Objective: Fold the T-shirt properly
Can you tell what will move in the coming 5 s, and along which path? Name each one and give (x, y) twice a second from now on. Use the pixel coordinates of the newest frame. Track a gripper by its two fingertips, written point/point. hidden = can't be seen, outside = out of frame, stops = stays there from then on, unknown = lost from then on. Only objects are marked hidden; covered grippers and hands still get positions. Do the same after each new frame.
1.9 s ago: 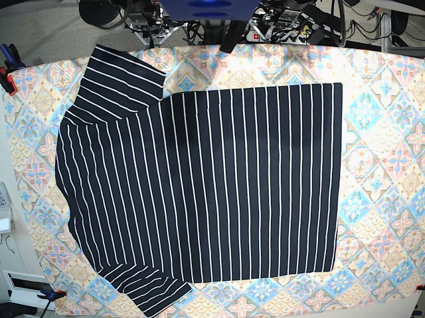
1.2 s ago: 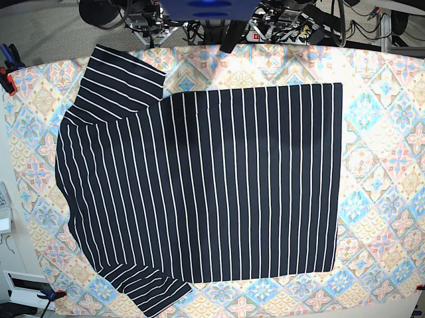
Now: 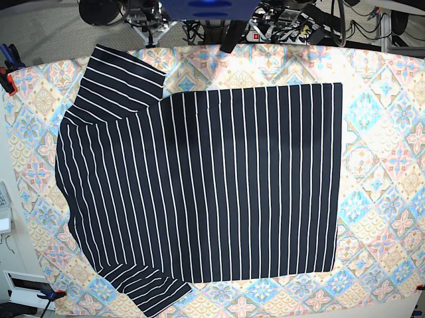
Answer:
robot's left gripper: (268, 25)/(267, 25) (283, 6)/(282, 6) outside outside (287, 4)/(286, 4) (296, 36)/(295, 36) (308, 78)/(300, 80) (311, 86)/(305, 91) (321, 78)/(317, 85) (322, 81)/(318, 88) (317, 93)/(316, 95)
robot's right gripper: (160, 20)/(159, 20) outside outside outside outside (66, 30)/(66, 30) (67, 36)/(67, 36) stops

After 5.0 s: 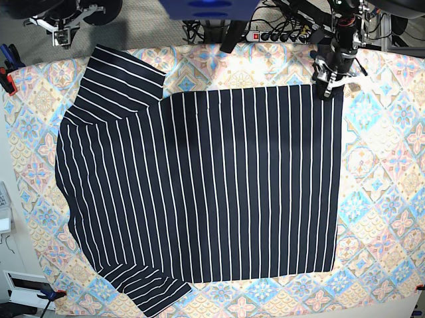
navy striped T-shirt: (198, 180) (198, 180) (198, 180) (198, 180) (198, 180) (198, 180) (198, 179) (197, 179) (199, 169) (203, 153) (204, 154)
robot's left gripper: (317, 93)/(316, 95) (316, 93)/(315, 93) (316, 93)/(316, 93) (316, 93)/(316, 93) (316, 93)/(316, 93) (316, 93)/(316, 93) (316, 93)/(316, 93) (314, 88)/(314, 88) (311, 75)/(311, 75) (326, 56)/(326, 56) (330, 76)/(329, 76)
robot's right gripper: (68, 39)/(68, 39) (85, 52)/(72, 54) (102, 72)/(88, 73) (105, 63)/(90, 64) (106, 60)/(91, 59) (98, 56)/(84, 55) (108, 60)/(101, 60) (104, 54)/(103, 54) (96, 43)/(95, 43) (90, 22)/(89, 22) (81, 46)/(80, 46)

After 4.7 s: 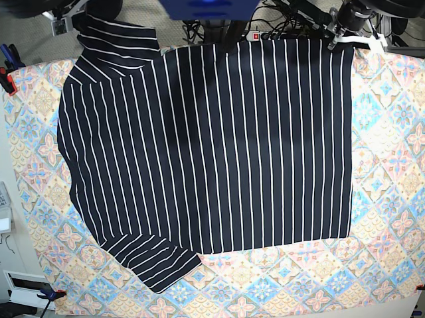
navy striped T-shirt: (204, 146) (204, 160) (205, 172) (207, 181) stops
robot's left gripper: (325, 51)/(325, 51) (330, 90)/(329, 91) (335, 130)/(335, 130) (338, 145)/(338, 145) (340, 142)/(332, 154) (332, 118)/(325, 128) (334, 102)/(328, 112) (334, 98)/(330, 108) (334, 117)/(332, 123) (330, 116)/(330, 117) (330, 116)/(330, 117)
robot's right gripper: (86, 20)/(86, 21) (79, 65)/(79, 65) (75, 118)/(74, 119) (82, 153)/(81, 153) (86, 153)/(77, 154) (91, 120)/(79, 123) (95, 112)/(84, 114) (96, 112)/(84, 114) (101, 111)/(87, 112) (98, 113)/(89, 108) (99, 120)/(91, 114)

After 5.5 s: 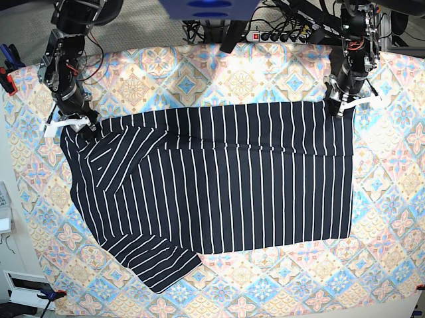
navy striped T-shirt: (206, 182) (205, 179) (197, 158) (194, 135) stops
robot's left gripper: (330, 116)/(329, 117) (329, 112)/(329, 113) (326, 88)/(325, 88) (323, 64)/(323, 65) (324, 60)/(319, 69) (341, 65)/(335, 74) (359, 102)/(353, 111) (367, 147)/(360, 156) (357, 183)/(348, 192) (344, 186)/(335, 194) (351, 170)/(342, 179)
robot's right gripper: (100, 131)/(93, 124) (101, 121)/(100, 121) (77, 85)/(76, 85) (73, 69)/(73, 68) (66, 61)/(63, 59) (48, 75)/(44, 73) (53, 110)/(47, 109) (80, 150)/(74, 151) (86, 156)/(80, 156) stops

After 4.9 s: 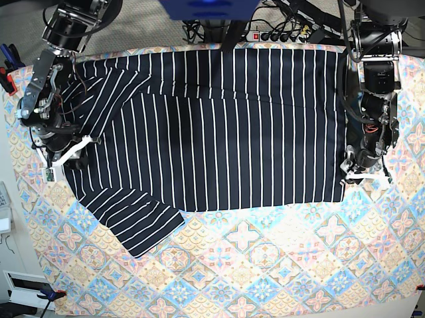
robot's left gripper: (351, 170)/(342, 179) (332, 173)/(322, 181) (322, 176)/(321, 177) (320, 165)/(319, 166) (319, 162)/(319, 162) (325, 162)/(324, 162) stops
robot's right gripper: (87, 157)/(80, 157) (86, 157)/(80, 157) (82, 165)/(75, 165) (93, 188)/(79, 189) (97, 182)/(84, 183) (97, 177)/(84, 177) (100, 174)/(99, 174) (98, 165)/(97, 165) (95, 183)/(82, 185) (101, 188)/(81, 189) (106, 173)/(86, 176)

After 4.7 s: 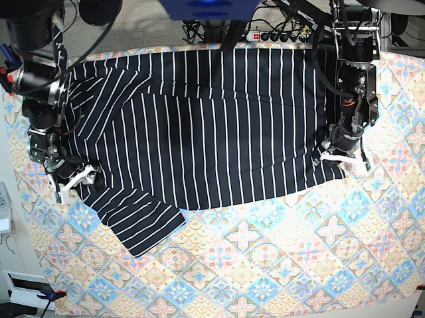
navy striped T-shirt: (193, 133) (193, 133) (194, 133) (194, 133) (194, 133) (194, 133) (194, 133) (194, 133) (194, 131) (195, 123) (196, 114)
robot's left gripper: (324, 162)/(324, 162) (324, 162)/(324, 162) (324, 166)/(324, 166) (324, 166)/(324, 167) (324, 167)/(324, 167) (324, 167)/(324, 167) (324, 167)/(324, 167) (324, 167)/(324, 168) (324, 167)/(324, 168) (325, 162)/(325, 163) (326, 151)/(326, 151)
robot's right gripper: (101, 180)/(81, 180) (109, 172)/(96, 174) (106, 171)/(105, 171) (115, 167)/(104, 171) (117, 181)/(106, 185) (121, 177)/(108, 180) (122, 188)/(109, 192) (131, 180)/(119, 182) (129, 177)/(128, 177) (111, 178)/(110, 178) (86, 160)/(85, 161)

